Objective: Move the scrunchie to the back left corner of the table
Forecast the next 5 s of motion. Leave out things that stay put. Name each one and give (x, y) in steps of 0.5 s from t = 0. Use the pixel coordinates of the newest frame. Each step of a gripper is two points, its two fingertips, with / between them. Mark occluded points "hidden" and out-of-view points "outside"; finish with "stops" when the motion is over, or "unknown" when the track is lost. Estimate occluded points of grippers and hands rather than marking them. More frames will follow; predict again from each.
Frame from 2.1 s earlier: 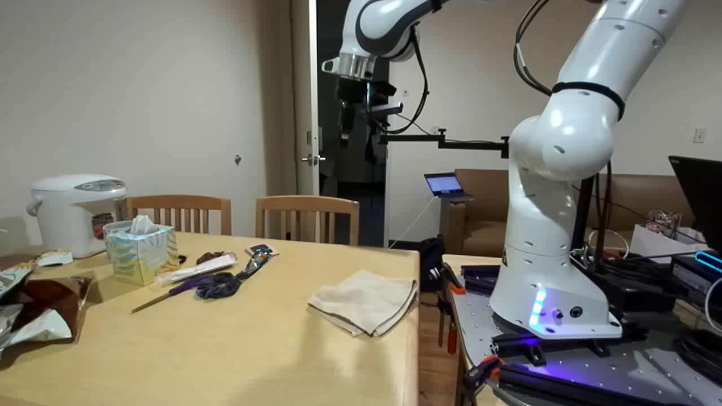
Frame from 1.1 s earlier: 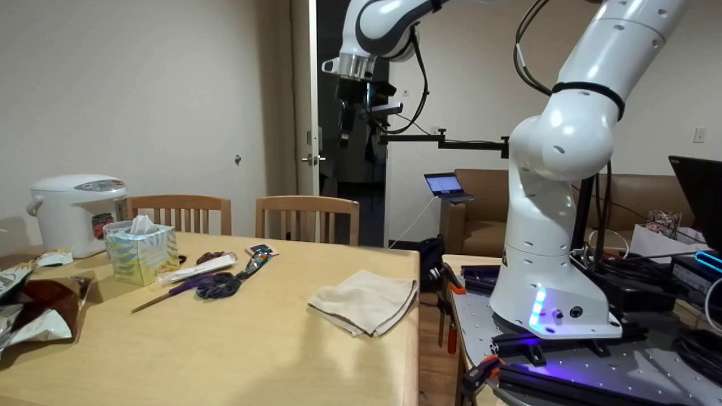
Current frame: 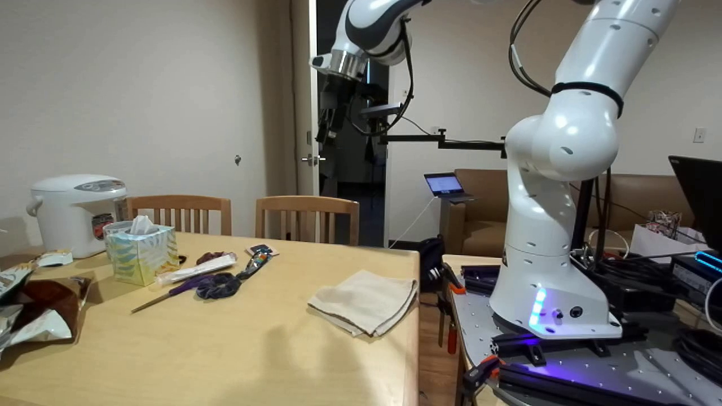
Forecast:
gripper: (320, 143)/(327, 147) (292, 156)/(300, 157) (262, 188)/(270, 189) (251, 198)/(261, 199) (259, 192)/(267, 193) (241, 213)/(253, 211) (233, 241)/(243, 243) (219, 263)/(220, 269) (218, 274)/(212, 286) stops

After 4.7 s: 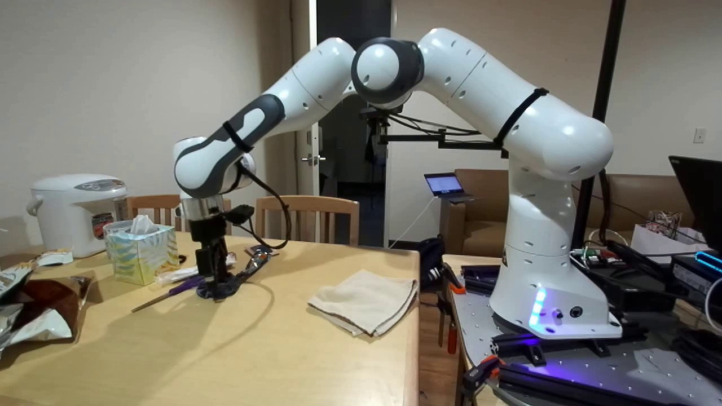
dark blue scrunchie: (218, 285) (218, 285) (218, 286) (217, 287) (216, 284) (217, 277) (229, 281) (238, 296) (242, 329) (270, 356) (298, 364)
gripper: (224, 276)/(215, 290) (224, 278)/(214, 291) (229, 286)/(220, 298) (224, 290)/(220, 295) (221, 290)/(221, 290) (219, 272)/(219, 272) (234, 275)/(234, 275) (244, 289)/(244, 290) (244, 323)/(244, 323) (275, 367)/(274, 367) (320, 362)/(320, 362)

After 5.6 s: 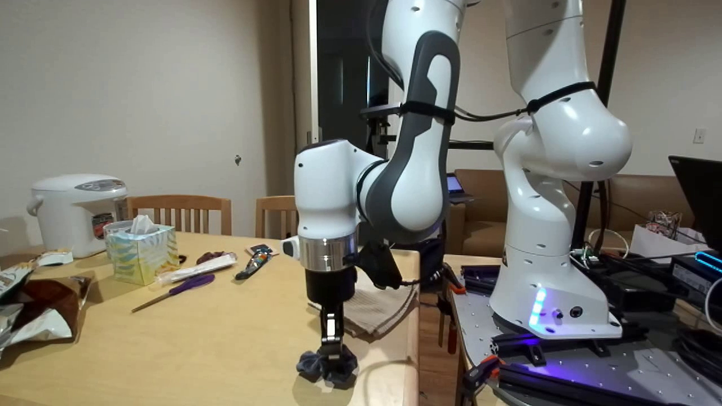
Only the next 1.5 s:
dark blue scrunchie: (327, 365) (333, 387) stops
gripper: (336, 367)/(336, 367) (344, 397)/(344, 398) (339, 392)/(339, 398) (335, 375)/(335, 400)

